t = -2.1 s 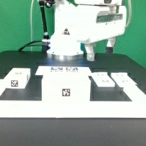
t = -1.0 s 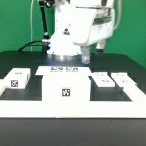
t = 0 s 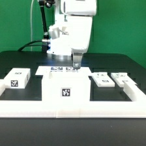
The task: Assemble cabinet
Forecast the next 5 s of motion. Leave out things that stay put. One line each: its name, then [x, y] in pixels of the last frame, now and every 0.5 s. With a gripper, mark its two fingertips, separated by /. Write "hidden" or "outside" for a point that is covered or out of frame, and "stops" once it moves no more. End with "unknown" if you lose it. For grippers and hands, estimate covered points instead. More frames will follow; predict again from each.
white cabinet body: [66, 85] [66, 85] [66, 85] [66, 85] [67, 85] [68, 84] [66, 83] [66, 84] [79, 87] [91, 89] [91, 90]
gripper: [76, 67]/[74, 60] [76, 69]/[73, 62] [72, 71]/[71, 63] [72, 73]/[71, 65] [73, 82]/[71, 73] [72, 81]/[71, 75] [72, 78]/[72, 77] [72, 78]/[72, 78] [77, 82]/[77, 81] [95, 84]/[94, 83] [95, 84]/[95, 84]

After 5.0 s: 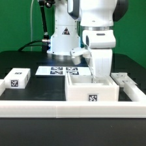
white cabinet body: [91, 90] [98, 90] [106, 90] [113, 91] stops
gripper: [95, 84]/[95, 84] [112, 86]/[112, 86] [115, 86]/[114, 86] [116, 89]/[112, 83] [117, 91]/[110, 82] [120, 74]/[113, 68] [125, 68]/[120, 63] [128, 70]/[123, 64] [125, 79]/[120, 72] [125, 81]/[122, 74] [124, 79]/[123, 77]

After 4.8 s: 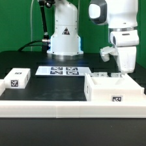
white cabinet body: [113, 91] [113, 91] [113, 91] [113, 91] [113, 91] [112, 91] [112, 91] [111, 91] [111, 91] [110, 90] [110, 90]
white cabinet door: [123, 80] [124, 80] [124, 78] [120, 75] [116, 73] [113, 71] [113, 71] [115, 72] [115, 73] [116, 75] [116, 77]
gripper: [124, 80]/[122, 76] [123, 78]/[123, 78] [123, 75]/[122, 75] [116, 67]/[116, 67] [112, 68]/[112, 67] [113, 67]/[113, 67] [112, 67]/[112, 67] [114, 70]/[114, 69] [114, 70]/[114, 69] [115, 72]/[114, 71] [115, 73]/[115, 73]

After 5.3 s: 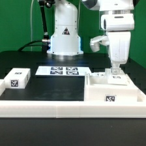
white cabinet door: [116, 77] [118, 80] [118, 82] stops
gripper: [115, 73]/[115, 73] [117, 77]/[116, 77] [117, 79]/[117, 78] [117, 80]/[117, 78] [119, 83]/[115, 76] [117, 68]/[115, 63] [112, 63]/[112, 58] [111, 64]/[110, 58] [105, 64]/[102, 58] [105, 65]/[101, 60] [105, 73]/[101, 68]

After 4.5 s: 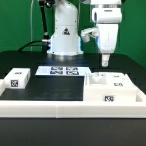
white cabinet body: [109, 90] [109, 90] [109, 90] [109, 90] [109, 90] [109, 90] [109, 90] [109, 90] [109, 90] [110, 90] [113, 91]
white cabinet door: [118, 82] [118, 82] [118, 82] [118, 82] [118, 82] [118, 82] [118, 82] [118, 82] [118, 82] [119, 82] [123, 83]
white cabinet door: [103, 80] [103, 80] [103, 80] [103, 80] [103, 79] [102, 76] [99, 66] [95, 67] [95, 70] [96, 71] [97, 72]
gripper: [105, 65]/[101, 60] [105, 73]/[101, 68] [105, 78]/[102, 71] [104, 78]/[102, 74] [103, 76]/[102, 76] [103, 76]/[102, 76] [99, 63]/[99, 62] [94, 62]/[94, 62] [96, 66]/[96, 65] [97, 66]/[97, 66] [97, 68]/[97, 68]

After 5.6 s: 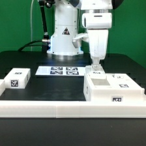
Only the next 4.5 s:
white cabinet door: [96, 72] [98, 75] [99, 78] [101, 80] [102, 82] [103, 83] stops
gripper: [96, 68]/[95, 68] [96, 70]/[96, 70] [99, 75]/[99, 74] [99, 75]/[99, 74] [102, 78]/[101, 78] [102, 80]/[100, 77] [104, 83]/[98, 75] [97, 71]/[97, 65] [95, 68]/[101, 62] [84, 70]/[104, 66]

